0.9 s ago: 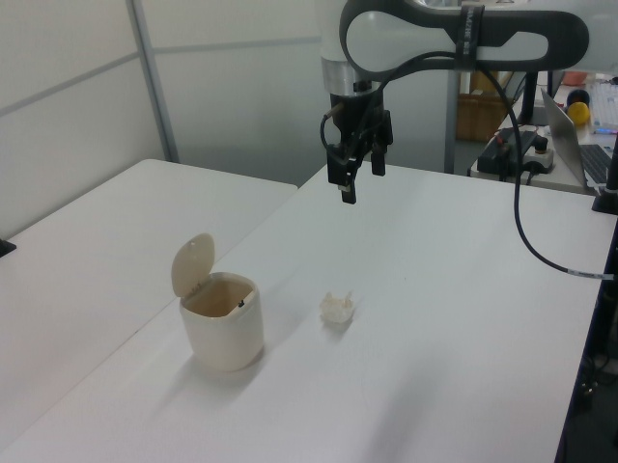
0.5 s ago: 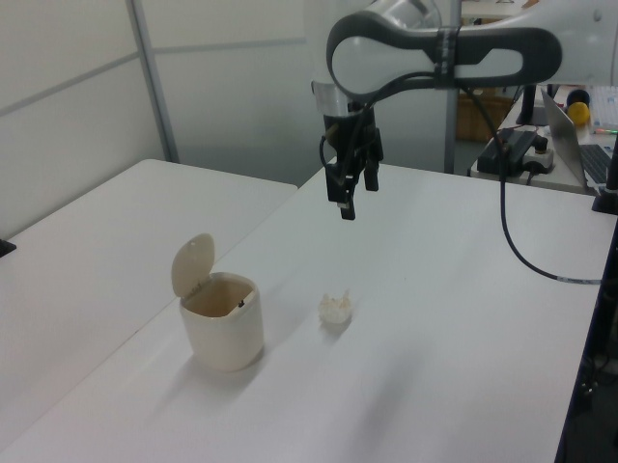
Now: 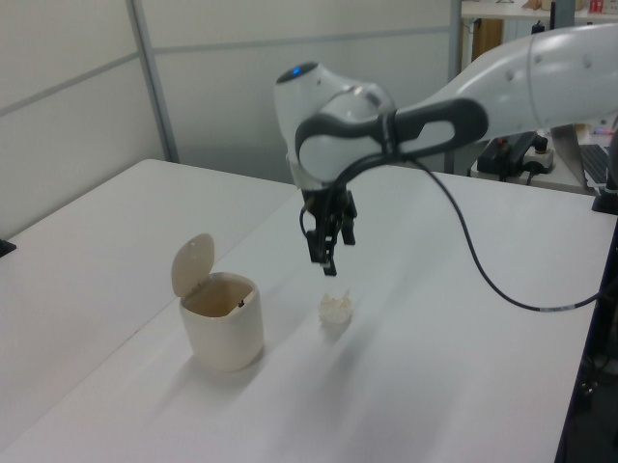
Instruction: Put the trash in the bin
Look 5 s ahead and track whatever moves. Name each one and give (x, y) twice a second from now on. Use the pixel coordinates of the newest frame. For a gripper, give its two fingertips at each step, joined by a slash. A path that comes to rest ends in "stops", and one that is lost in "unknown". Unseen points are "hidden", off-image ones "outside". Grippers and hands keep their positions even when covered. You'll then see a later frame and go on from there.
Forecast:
crumpled white paper ball: (335, 309) (335, 309) (333, 309) (318, 295) (273, 272) (215, 264) hidden hidden hidden hidden hidden
gripper: (350, 246)/(332, 274) (338, 283)/(323, 310) (334, 299)/(327, 311) (323, 295)/(323, 295) (274, 255)/(274, 255) (223, 255)/(222, 256) (246, 261)/(233, 279) (331, 205)/(308, 230) (367, 176)/(342, 201) (358, 184)/(333, 211) (362, 173)/(336, 199)

